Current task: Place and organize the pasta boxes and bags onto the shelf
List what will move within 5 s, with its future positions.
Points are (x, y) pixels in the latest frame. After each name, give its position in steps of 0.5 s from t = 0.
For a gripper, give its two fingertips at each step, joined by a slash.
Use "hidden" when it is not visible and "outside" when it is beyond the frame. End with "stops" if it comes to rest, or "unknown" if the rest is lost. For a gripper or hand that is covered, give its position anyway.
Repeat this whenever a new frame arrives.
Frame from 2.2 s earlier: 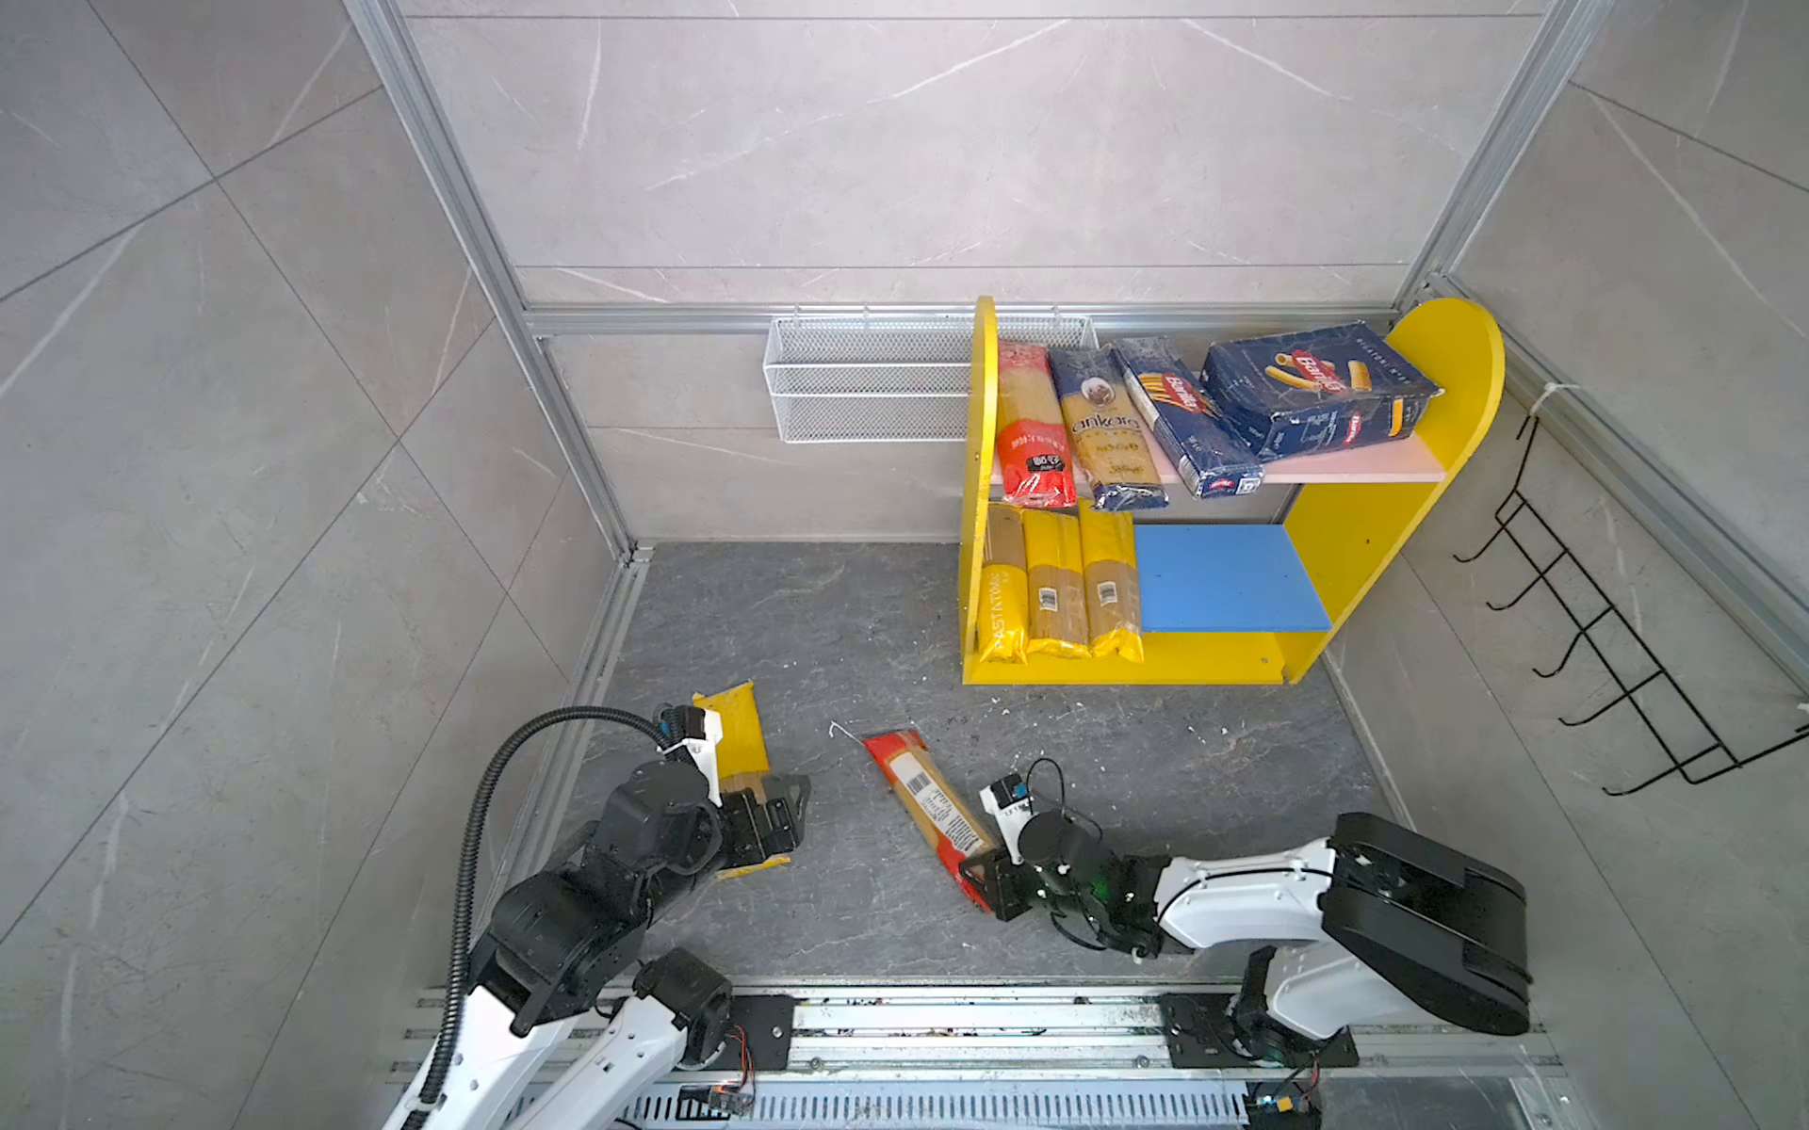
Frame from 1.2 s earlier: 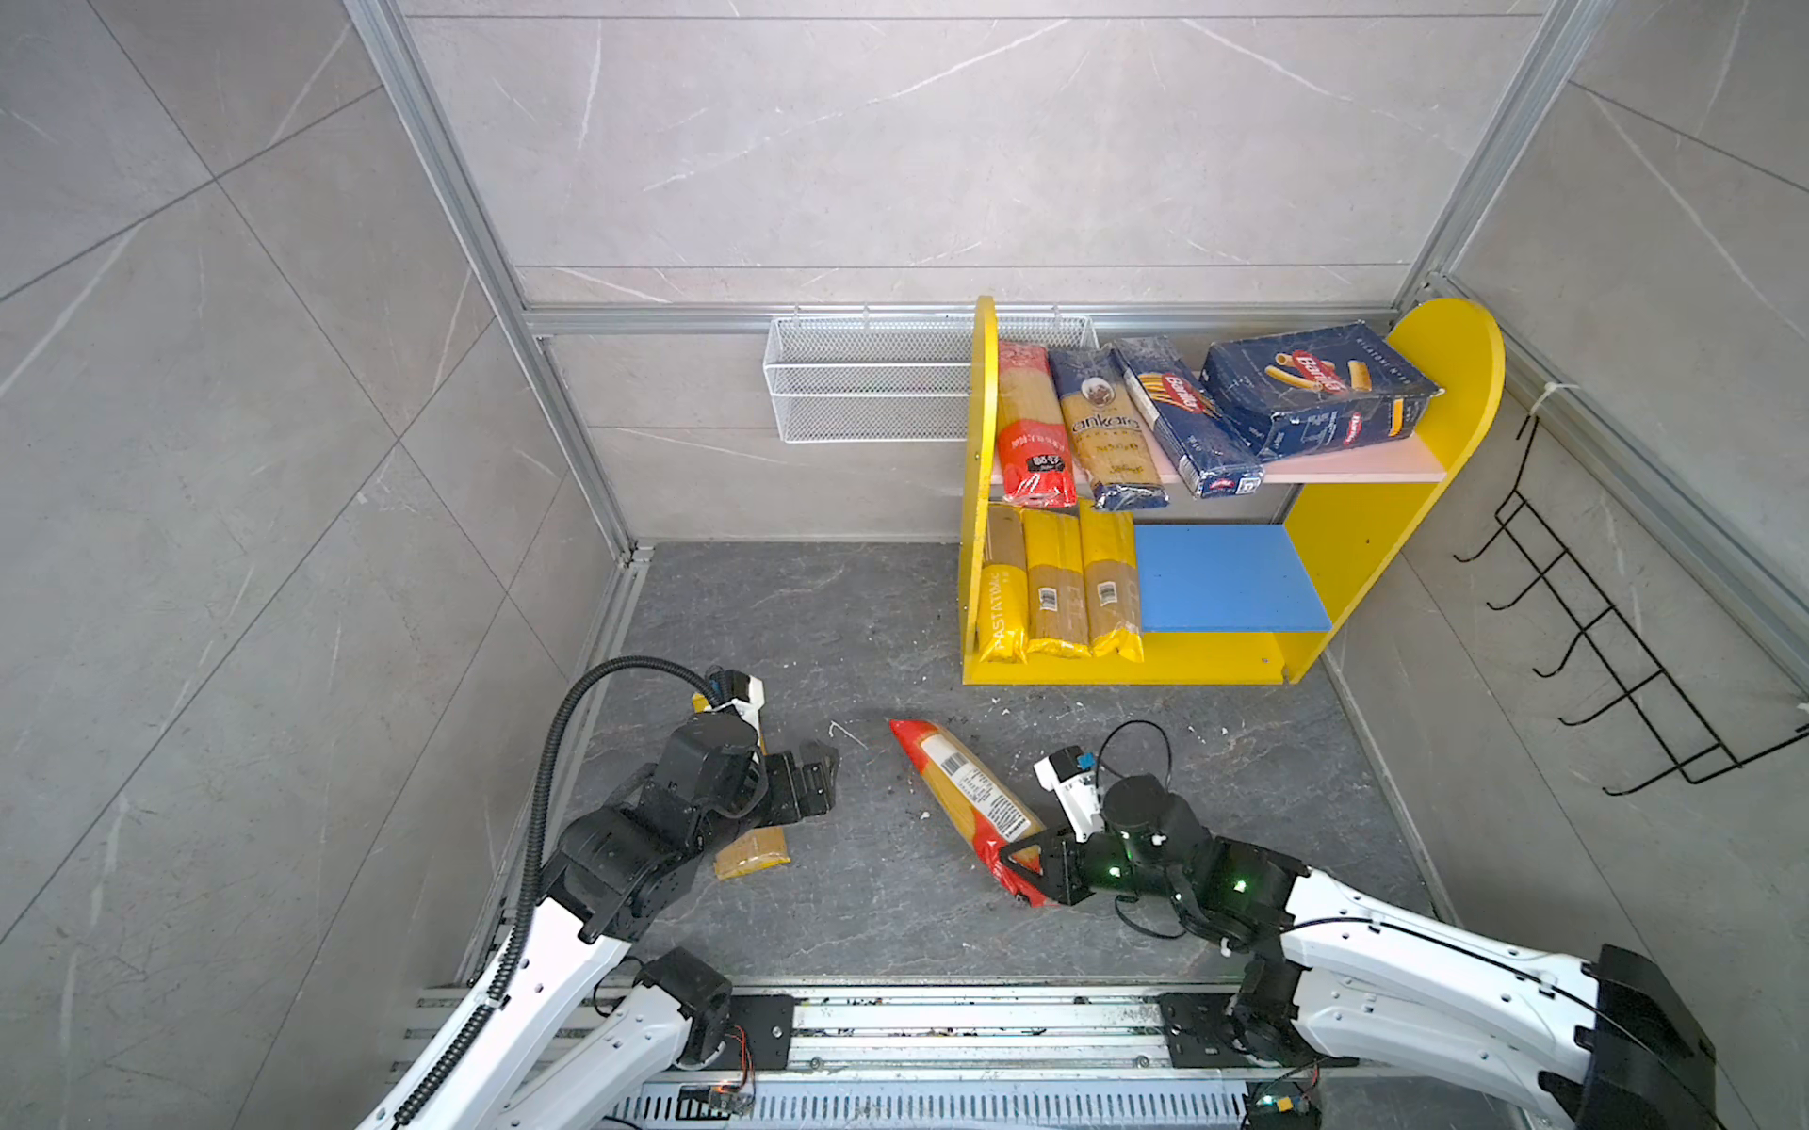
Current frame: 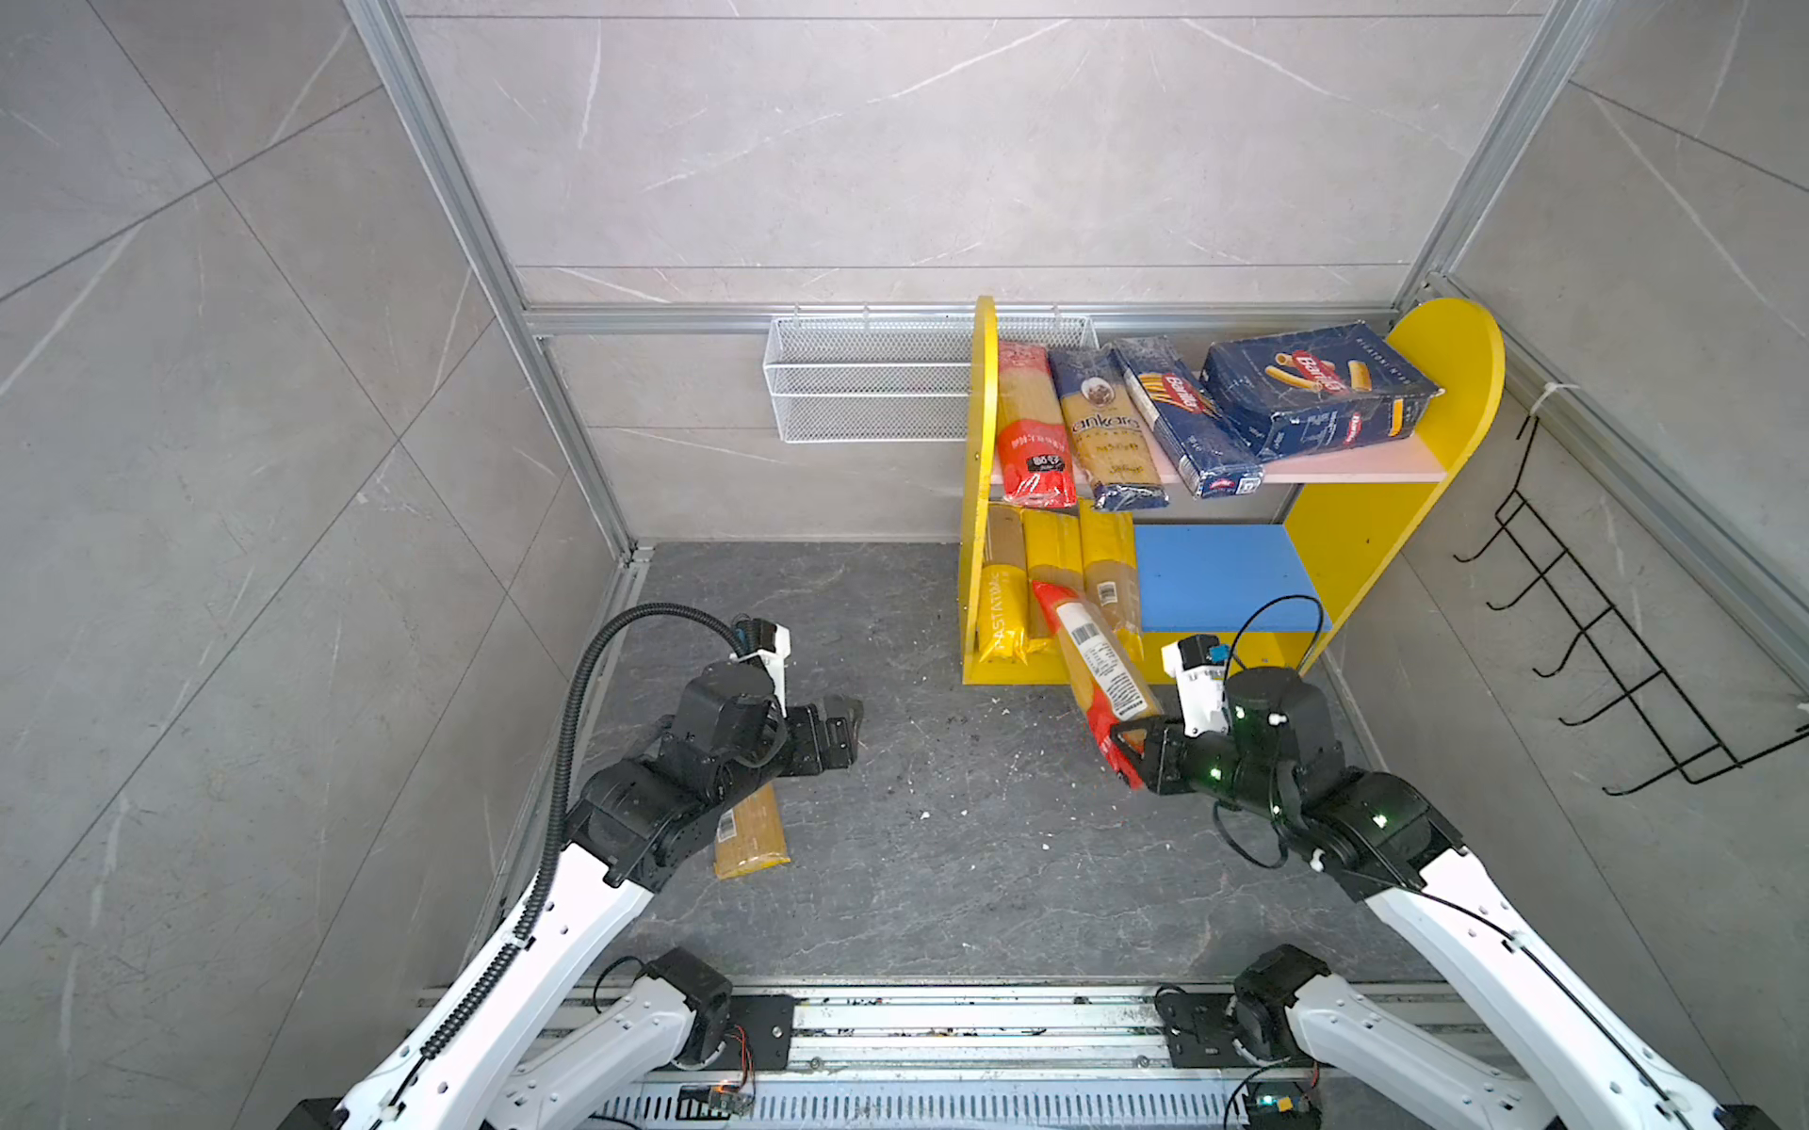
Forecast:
red spaghetti bag: (1097, 681) (1170, 607) (1165, 573) stops
yellow spaghetti bag: (741, 780) (741, 780) (741, 780) (741, 780) (741, 780) (741, 780) (741, 780) (741, 779) (755, 771) (832, 756) (918, 763)
left gripper: (859, 703)/(854, 754) (871, 681)/(865, 732) (876, 670)/(871, 715) (868, 670)/(865, 715) (840, 667)/(842, 715) (777, 701)/(800, 749) (758, 738)/(795, 774) (740, 770)/(790, 794) (741, 771)/(797, 790) (822, 753)/(872, 777) (911, 753)/(951, 796)
right gripper: (1111, 732)/(1150, 718) (1167, 644)/(1204, 630) (1165, 596)/(1196, 579) (1170, 585)/(1196, 562) (1176, 588)/(1201, 565) (1159, 653)/(1184, 627) (1074, 711)/(1106, 687) (1005, 758)/(1042, 735) (1002, 763)/(1037, 740) (1009, 780)/(1040, 754) (1005, 816)/(1034, 791)

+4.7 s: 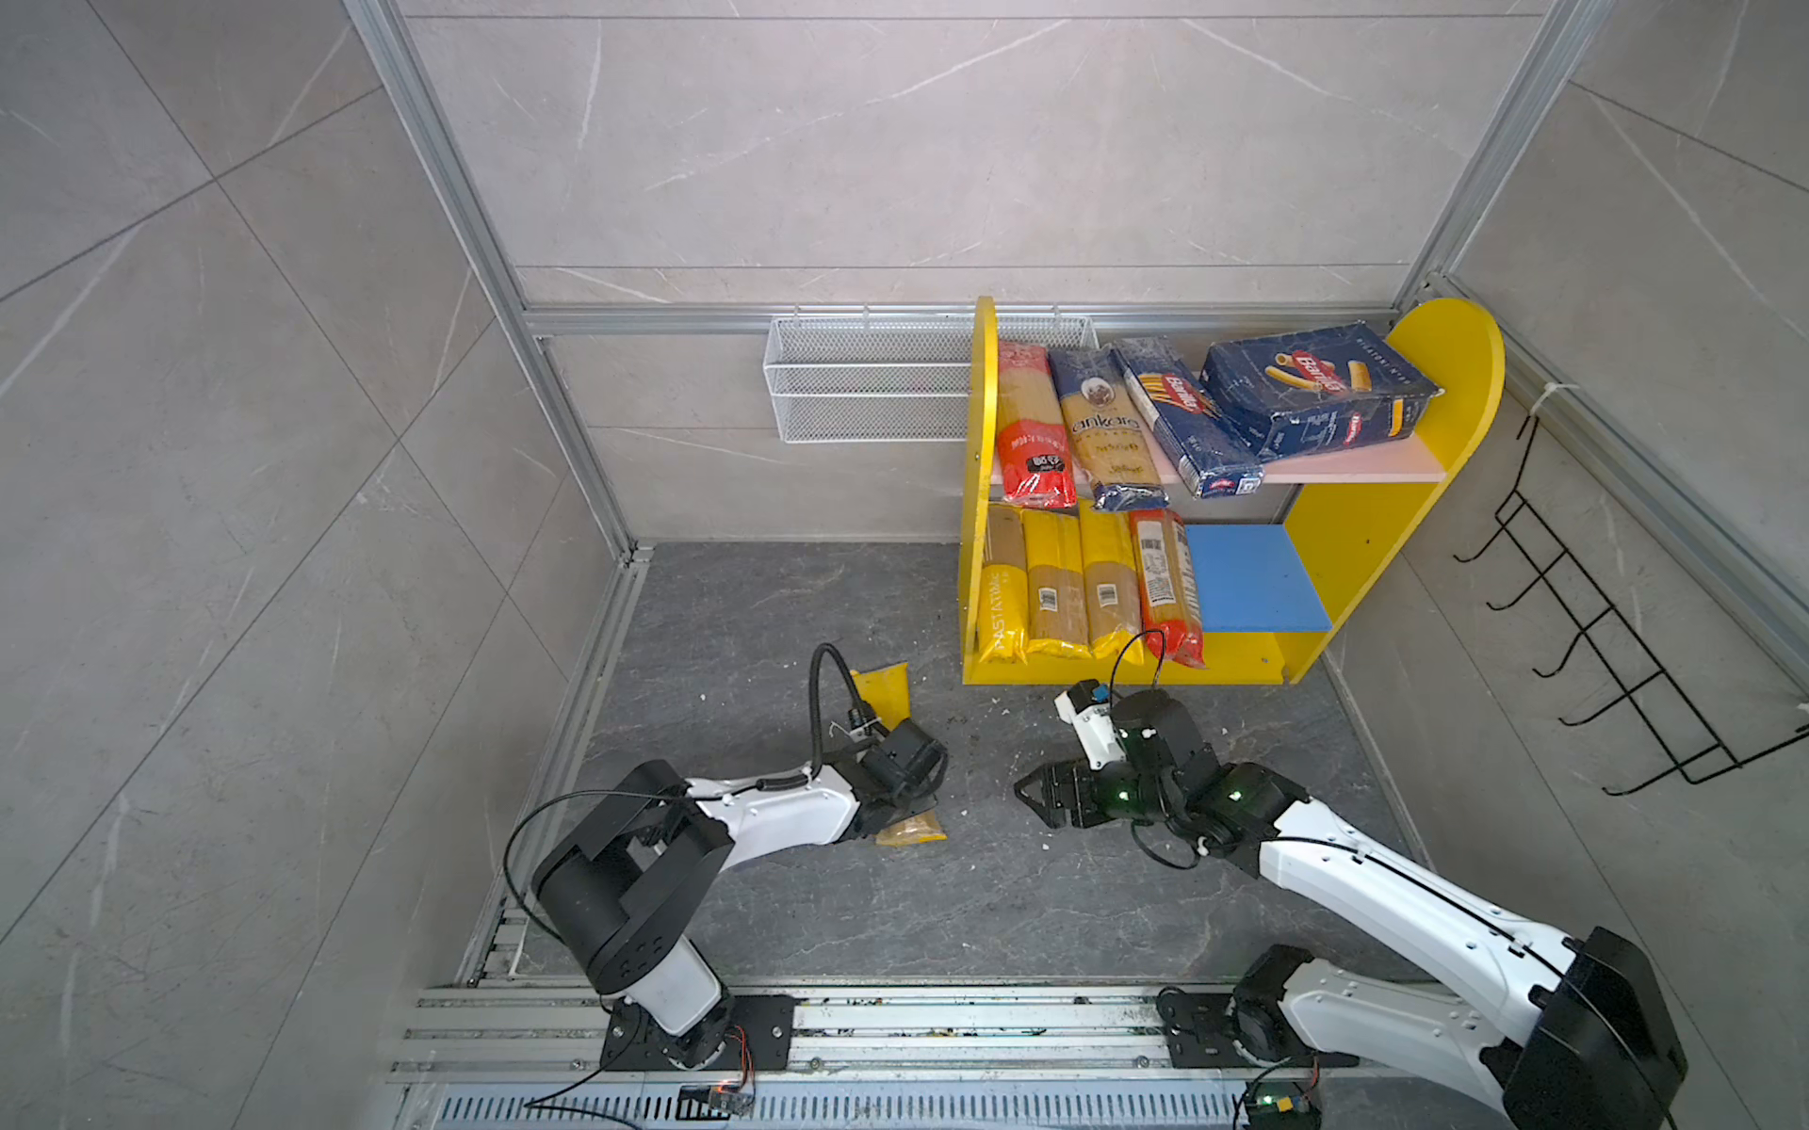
yellow spaghetti bag: (896, 754) (933, 768) (930, 768) (930, 768) (931, 770) (936, 780) (958, 828) (984, 839) (1029, 808) (1079, 770) (1135, 703)
left gripper: (887, 746)/(933, 783) (927, 757)/(964, 805) (806, 774)/(817, 831) (779, 794)/(792, 849) (759, 809)/(773, 864) (766, 802)/(777, 859) (774, 794)/(783, 853) (789, 783)/(797, 839) (822, 750)/(830, 808) (850, 718)/(858, 777) (856, 694)/(862, 753)
right gripper: (1015, 791)/(1046, 766) (998, 833)/(1026, 808) (933, 856)/(964, 831) (915, 840)/(958, 818) (907, 828)/(956, 809) (936, 828)/(975, 814) (972, 867)/(1006, 847) (1001, 876)/(1037, 856) (1051, 851)/(1091, 836) (1101, 819)/(1144, 809) (1143, 757)/(1192, 753)

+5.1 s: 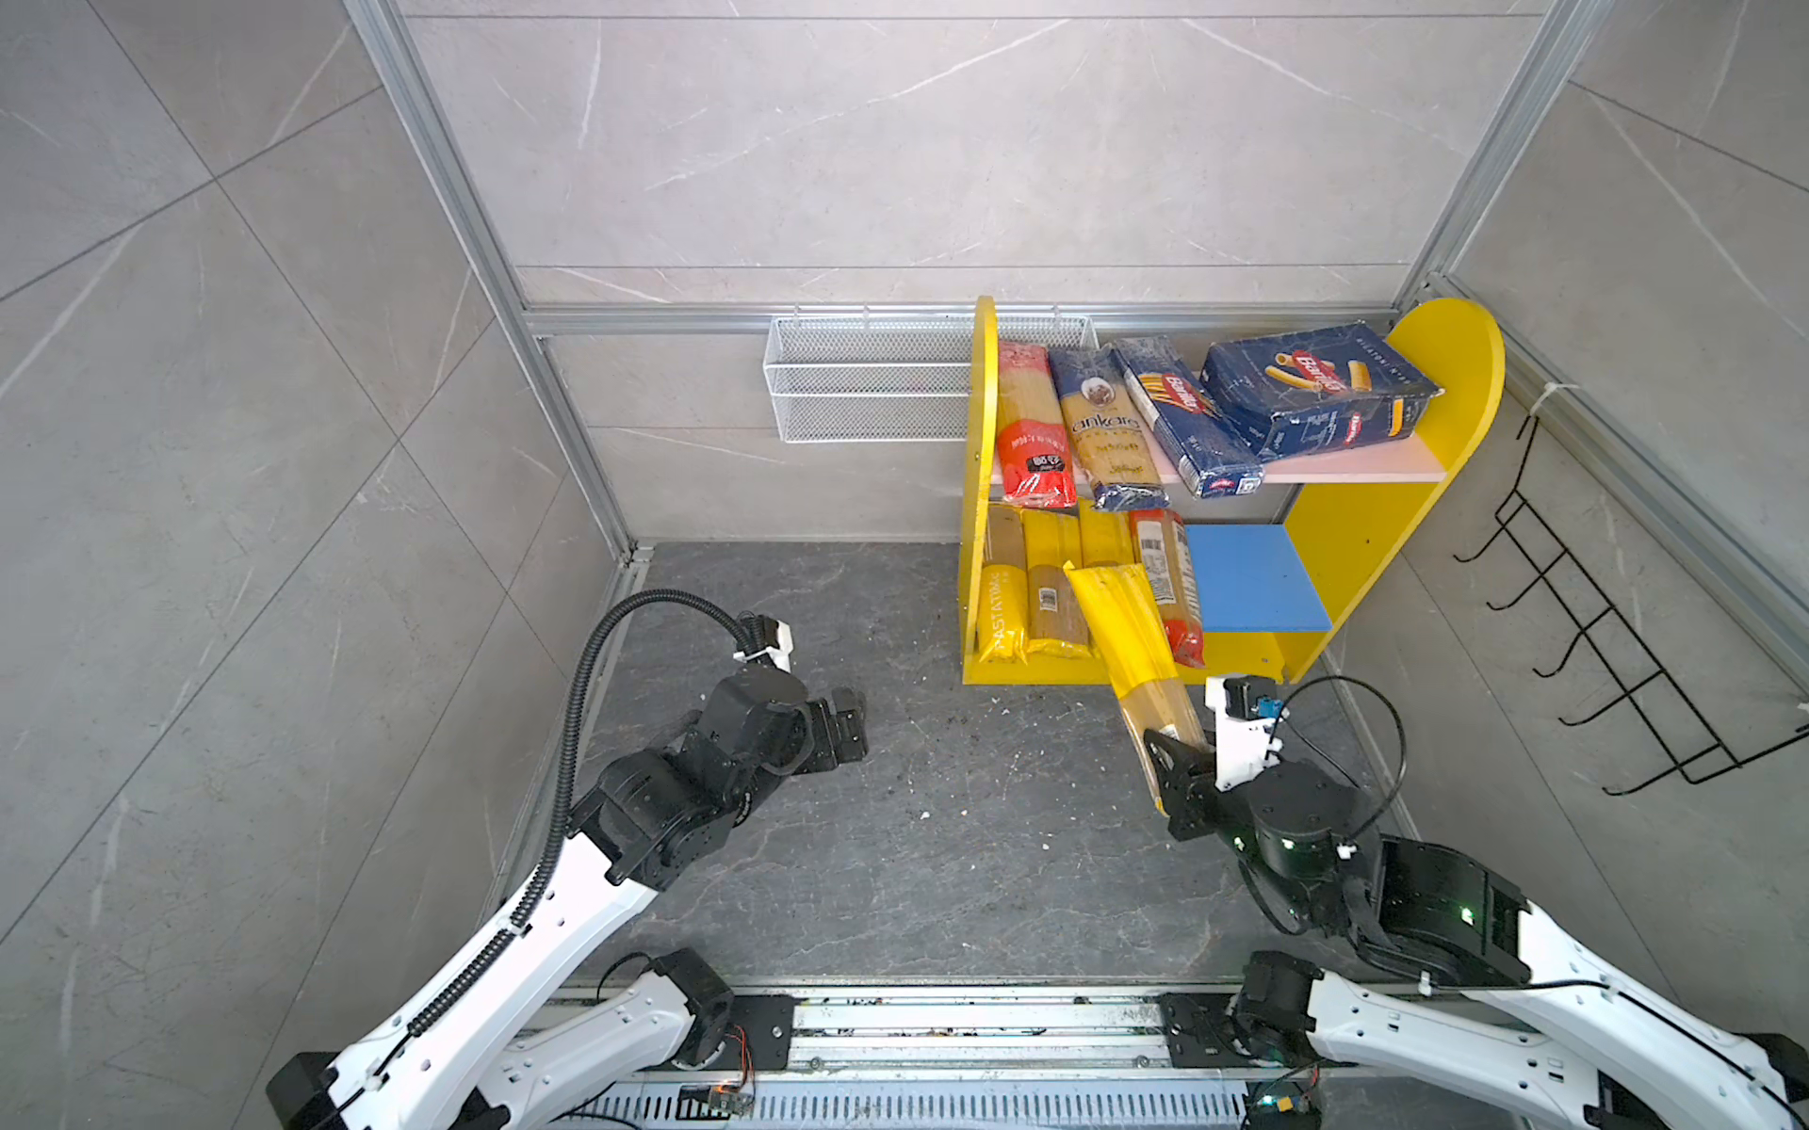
yellow spaghetti bag: (1142, 684) (1156, 630) (1211, 578) (1231, 558) (1237, 559) (1238, 571) stops
left gripper: (856, 692)/(862, 751) (848, 686)/(854, 743) (853, 659)/(861, 713) (868, 628)/(879, 677) (873, 624)/(887, 672) (869, 624)/(881, 675) (863, 638)/(872, 686) (848, 680)/(851, 730) (821, 718)/(831, 772) (709, 750)/(806, 750) (661, 754)/(766, 736)
right gripper: (1148, 737)/(1198, 737) (1148, 672)/(1196, 667) (1200, 605)/(1238, 592) (1217, 577)/(1251, 565) (1223, 573)/(1257, 562) (1222, 587)/(1255, 574) (1219, 588)/(1253, 570) (1216, 621)/(1245, 599) (1176, 686)/(1207, 668) (1112, 746)/(1155, 737) (1093, 715)/(1140, 716)

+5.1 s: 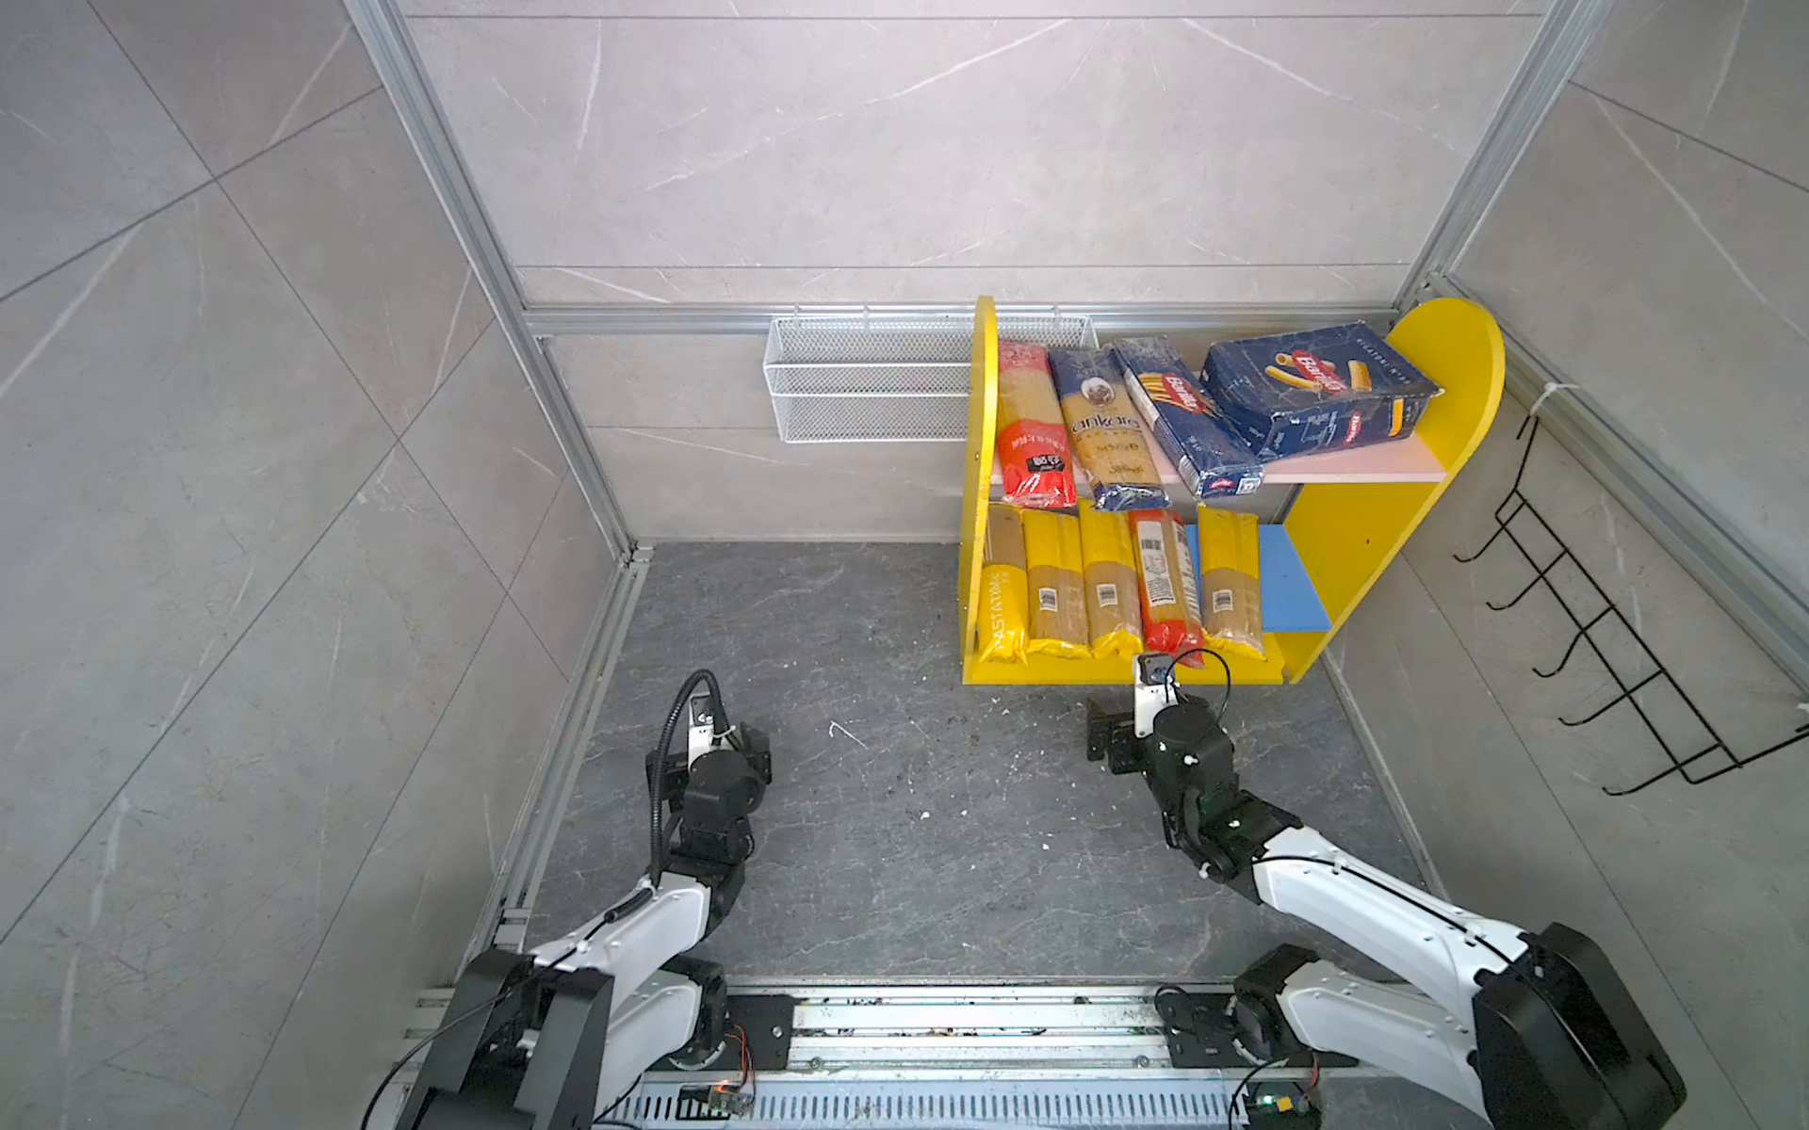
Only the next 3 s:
right gripper: (1091, 709)/(1139, 712) (1128, 695)/(1176, 695) stops

